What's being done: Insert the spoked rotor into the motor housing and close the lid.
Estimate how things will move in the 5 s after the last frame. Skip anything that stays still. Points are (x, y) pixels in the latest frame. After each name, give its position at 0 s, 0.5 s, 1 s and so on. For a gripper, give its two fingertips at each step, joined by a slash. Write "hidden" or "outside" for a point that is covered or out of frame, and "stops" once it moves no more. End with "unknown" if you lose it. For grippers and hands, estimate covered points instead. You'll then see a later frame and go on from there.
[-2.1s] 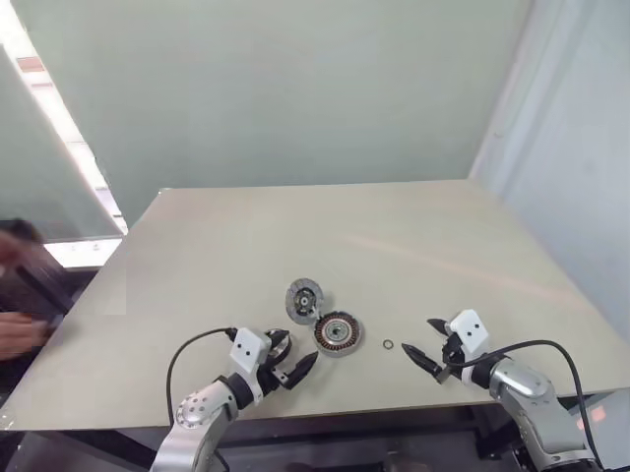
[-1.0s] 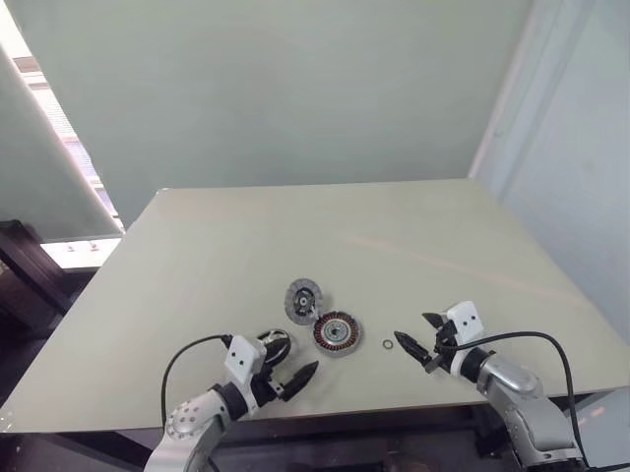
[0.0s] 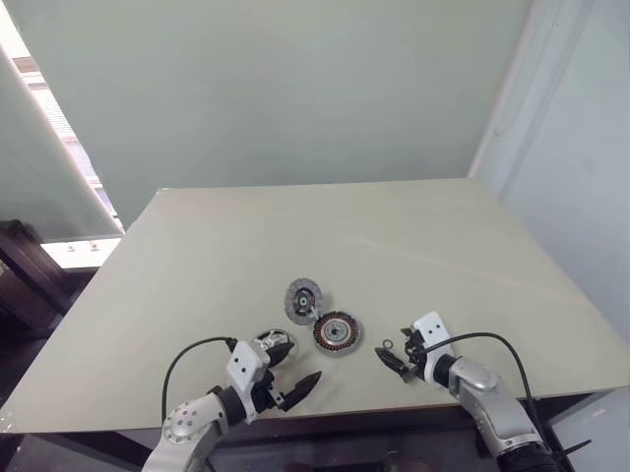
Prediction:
small black ring washer: (388, 344) (388, 344) (388, 344) (378, 332) (351, 315) (334, 326) (335, 329) stops
left gripper: (294, 344)/(322, 372) (294, 344)/(321, 372) (294, 343)/(321, 372) (292, 339)/(320, 367) (286, 336)/(316, 362) stops
right gripper: (375, 348)/(400, 329) (373, 350)/(398, 331) (383, 345)/(390, 338) (373, 333)/(380, 326) (346, 317)/(353, 310) (330, 327)/(337, 322) (331, 330)/(337, 324) (331, 333)/(338, 327) (328, 335)/(339, 325) (323, 334)/(341, 318) (319, 322)/(338, 303)

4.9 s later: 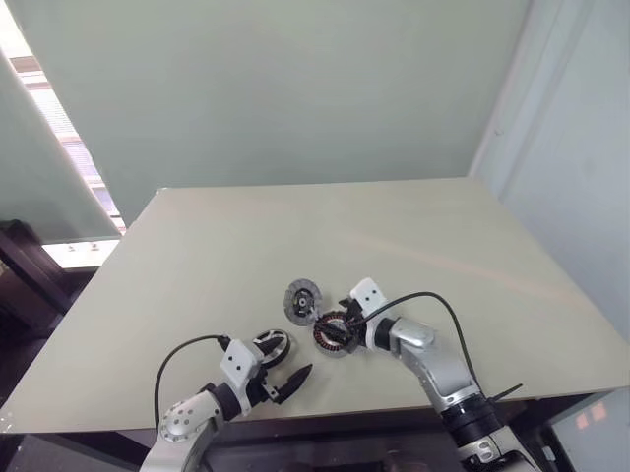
silver spoked rotor: (269, 348) (269, 348) (269, 348) (269, 348) (270, 349) (271, 351) (273, 352) (274, 347) (264, 361) (309, 327) (327, 314)
left gripper: (283, 338)/(313, 364) (283, 338)/(313, 364) (283, 338)/(313, 364) (271, 369)/(299, 374) (268, 359)/(288, 361) (269, 347)/(279, 352) (270, 336)/(273, 345) (263, 342)/(265, 348) (249, 357)/(251, 362) (293, 323)/(296, 327) (311, 309)/(314, 315)
right gripper: (316, 324)/(339, 302) (331, 314)/(335, 310) (333, 331)/(337, 327) (330, 316)/(334, 313) (333, 319)/(337, 316) (338, 323)/(342, 319) (342, 325)/(345, 322) (345, 324)/(348, 320) (355, 326)/(359, 323) (363, 327)/(367, 324) (372, 336)/(375, 333)

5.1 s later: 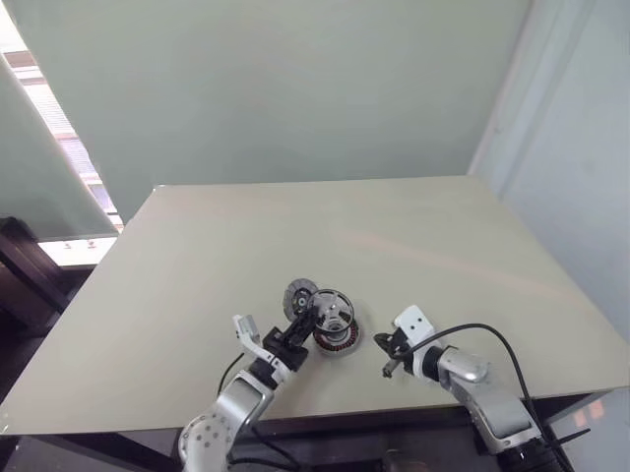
silver spoked rotor: (331, 312) (338, 325) (335, 325) (335, 326) (336, 326) (337, 327) stops
left gripper: (315, 307)/(318, 313) (327, 315)/(329, 320) (323, 315)/(326, 320) (322, 315)/(325, 321) (325, 315)/(327, 321) (328, 314)/(330, 320) (334, 311)/(336, 318) (333, 311)/(336, 318) (322, 322)/(324, 326) (315, 338)/(317, 343) (327, 321)/(330, 324)

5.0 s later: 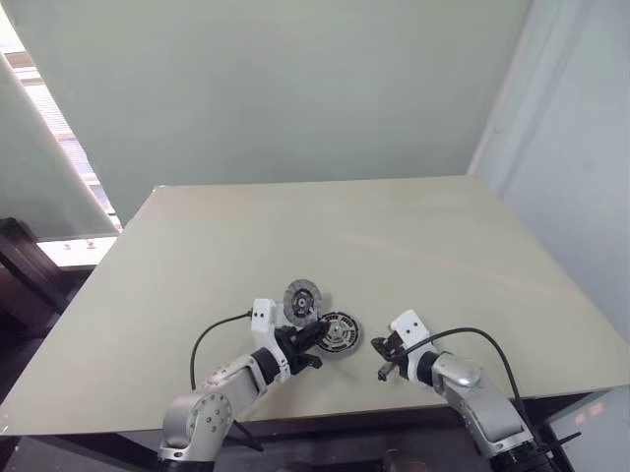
left gripper: (327, 321)/(330, 324) (332, 318)/(335, 322) (307, 304)/(310, 308) (274, 287)/(277, 291) (259, 299)/(266, 301) (250, 323)/(269, 318) (257, 326)/(270, 324) (264, 329)/(270, 330) (269, 332)/(272, 334) stops
right gripper: (370, 342)/(374, 339) (373, 342)/(377, 338) (357, 326)/(360, 323) (339, 315)/(343, 311) (336, 327)/(340, 324) (339, 316)/(342, 313) (344, 324)/(347, 318) (349, 332)/(351, 324) (352, 335)/(354, 324) (350, 342)/(352, 323) (349, 351)/(354, 327)

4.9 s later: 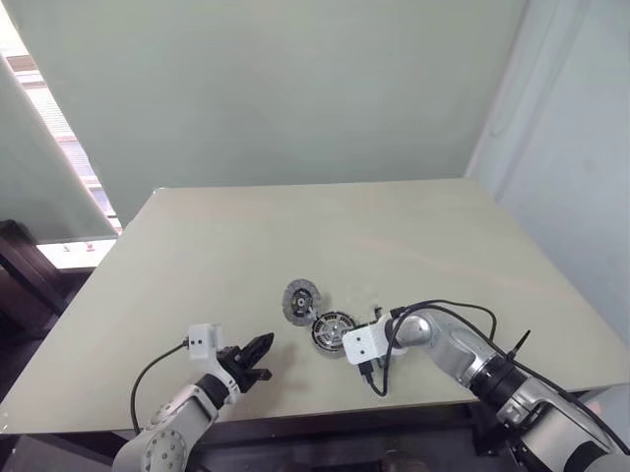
silver spoked rotor: (334, 331) (335, 335) (335, 342) (334, 352) (333, 352) (333, 351) (335, 349) (336, 347) (335, 348) (333, 349) (327, 350)
motor housing with copper coils: (335, 333) (335, 337) (335, 344) (334, 354) (333, 354) (333, 353) (335, 351) (336, 349) (335, 350) (333, 351) (327, 352)
round grey hinged lid: (302, 302) (318, 297) (330, 299) (341, 304) (341, 304) (342, 305) (351, 306) (360, 307) (363, 309) (366, 314) (362, 318)
right gripper: (348, 352)/(352, 327) (345, 357)/(350, 328) (340, 365)/(345, 328) (327, 372)/(334, 331) (336, 371)/(342, 330) (355, 383)/(355, 333) (351, 378)/(350, 333) (346, 373)/(346, 334) (337, 370)/(342, 333) (323, 367)/(337, 331) (316, 367)/(332, 332)

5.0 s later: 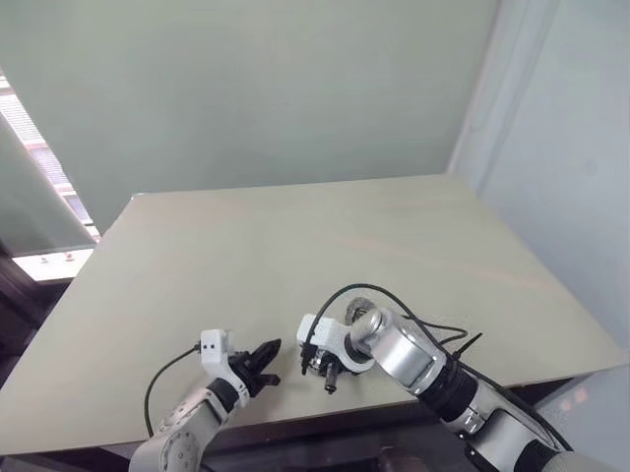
round grey hinged lid: (362, 318) (367, 328) (376, 331) (366, 331) (356, 331) (341, 334) (342, 338) (341, 340) (340, 340) (338, 342) (335, 344)
right gripper: (316, 367)/(332, 332) (309, 393)/(319, 333) (338, 297)/(341, 265) (346, 312)/(350, 279) (355, 327)/(360, 293) (348, 338)/(357, 301) (333, 335)/(348, 303) (329, 334)/(345, 305) (326, 339)/(344, 312) (329, 350)/(347, 323) (329, 352)/(345, 327)

